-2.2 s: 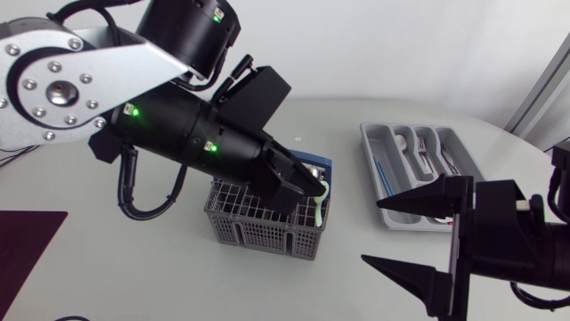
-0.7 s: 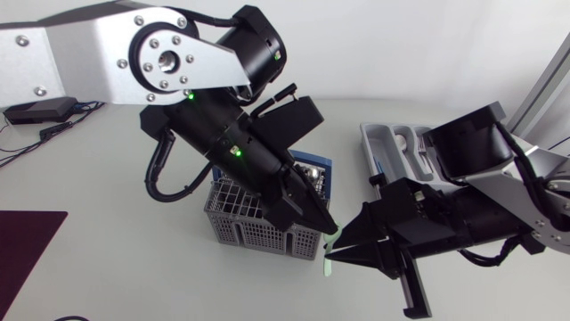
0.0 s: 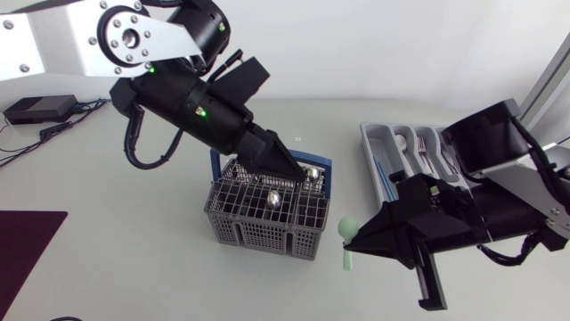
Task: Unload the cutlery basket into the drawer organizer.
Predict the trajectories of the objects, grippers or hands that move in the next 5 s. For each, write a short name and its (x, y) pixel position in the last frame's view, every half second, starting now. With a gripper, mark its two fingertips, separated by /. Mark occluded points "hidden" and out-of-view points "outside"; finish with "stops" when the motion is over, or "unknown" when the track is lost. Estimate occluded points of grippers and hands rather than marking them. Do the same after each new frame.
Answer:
light green plastic spoon: (347, 240) (419, 218) (437, 209) (455, 201) (451, 214) (453, 219) (453, 219) hidden hidden hidden hidden
small metal spoon: (274, 208) (274, 208) (274, 208) (274, 208) (274, 208) hidden hidden (274, 207) (272, 201) (269, 196) (272, 195)
robot's left gripper: (291, 177)/(308, 192) (267, 182)/(289, 199) (265, 186)/(288, 203) (262, 188)/(286, 205) (264, 190)/(288, 209) (266, 198)/(290, 217) (266, 200)/(288, 217) (277, 206)/(282, 210) (276, 198)/(280, 200) (272, 187)/(275, 188) (272, 181)/(275, 183)
robot's right gripper: (344, 249)/(344, 249) (415, 224)/(415, 224) (455, 211)/(455, 211) (463, 207)/(463, 207) (453, 218)/(454, 214) (453, 225)/(464, 191) (422, 232)/(441, 194) (404, 237)/(425, 198) (388, 241)/(409, 201) (365, 237)/(387, 194) (332, 249)/(350, 198)

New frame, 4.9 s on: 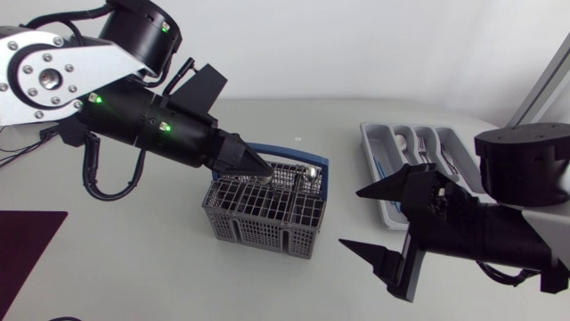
small metal spoon: (267, 190) (293, 213) (304, 233) (313, 246) (337, 244) (399, 235) (451, 221) (461, 210) (456, 216) (452, 220) (452, 220)
robot's left gripper: (269, 181)/(272, 182) (290, 212)/(293, 215) (302, 249)/(304, 255) (307, 246)/(309, 251) (297, 214)/(312, 243) (260, 191)/(278, 213) (248, 200)/(267, 223) (243, 204)/(261, 226) (240, 209)/(258, 231) (239, 204)/(258, 227) (235, 218)/(254, 241)
robot's right gripper: (338, 245)/(357, 195) (313, 261)/(324, 203) (303, 263)/(307, 223) (305, 252)/(306, 246) (320, 257)/(320, 256) (400, 241)/(400, 241) (447, 228)/(447, 228) (462, 209)/(462, 209) (455, 221)/(458, 209) (411, 225)/(424, 187) (337, 209)/(356, 173)

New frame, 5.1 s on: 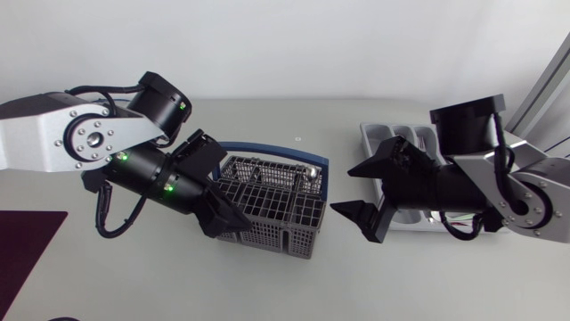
small metal spoon: (308, 182) (308, 182) (308, 182) (308, 182) (310, 192) (299, 209) (293, 215) (292, 214) (291, 214) stops
robot's left gripper: (235, 218)/(254, 241) (233, 222)/(252, 244) (211, 229)/(230, 255) (213, 258)/(218, 265) (222, 231)/(224, 233) (234, 194)/(236, 196) (237, 175)/(240, 177) (215, 184)/(222, 189) (214, 194)/(221, 201) (215, 197)/(222, 203) (214, 199)/(221, 205)
robot's right gripper: (329, 209)/(348, 175) (321, 213)/(341, 180) (341, 177)/(361, 156) (325, 165)/(331, 159) (321, 182)/(322, 182) (319, 211)/(319, 210) (318, 212)/(318, 211) (309, 194)/(319, 187) (290, 208)/(303, 200) (288, 213)/(293, 210) (291, 211)/(291, 211)

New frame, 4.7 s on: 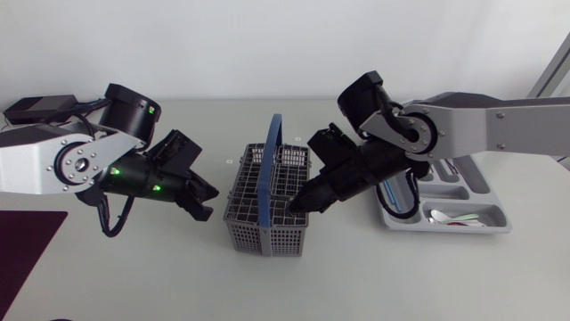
small metal spoon: (291, 214) (291, 207) (301, 192) (359, 174) (434, 197) (451, 207) (456, 213) (454, 215) stops
robot's left gripper: (215, 198)/(221, 204) (214, 198)/(221, 205) (214, 199)/(220, 206) (214, 199)/(221, 206) (212, 201)/(219, 209) (213, 211)/(219, 219) (212, 219)/(219, 229) (222, 257)/(225, 264) (236, 266)/(238, 270) (219, 245)/(221, 248) (208, 225)/(210, 228)
robot's right gripper: (289, 212)/(291, 211) (290, 205)/(290, 205) (292, 187)/(292, 187) (373, 155)/(373, 155) (434, 188)/(434, 188) (449, 202)/(449, 202) (434, 212)/(451, 205) (358, 172)/(368, 167) (310, 145)/(311, 145) (306, 163)/(306, 163) (318, 188)/(318, 188)

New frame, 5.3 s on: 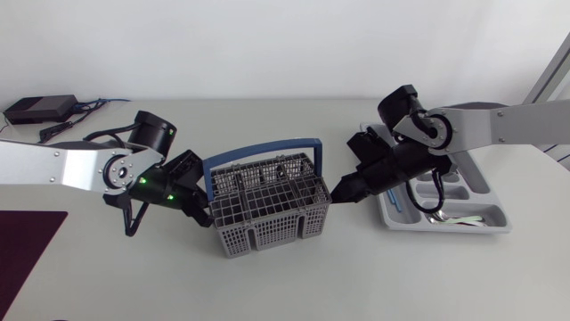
gray cutlery basket with blue handle: (266, 199) (268, 187) (272, 185) stops
robot's left gripper: (215, 209)/(217, 212) (220, 187)/(222, 189) (224, 183)/(226, 185) (225, 182)/(227, 184) (224, 181)/(226, 183) (218, 180)/(220, 182) (193, 175)/(201, 181) (153, 163)/(182, 182) (112, 161)/(152, 183) (81, 175)/(129, 196) (72, 187)/(123, 202)
robot's right gripper: (325, 203)/(325, 203) (322, 205)/(322, 205) (324, 204)/(324, 204) (326, 201)/(326, 201) (326, 201)/(326, 201) (331, 200)/(331, 200) (343, 193)/(353, 187) (356, 193)/(388, 172) (388, 197)/(425, 173) (423, 197)/(468, 177) (438, 199)/(489, 183)

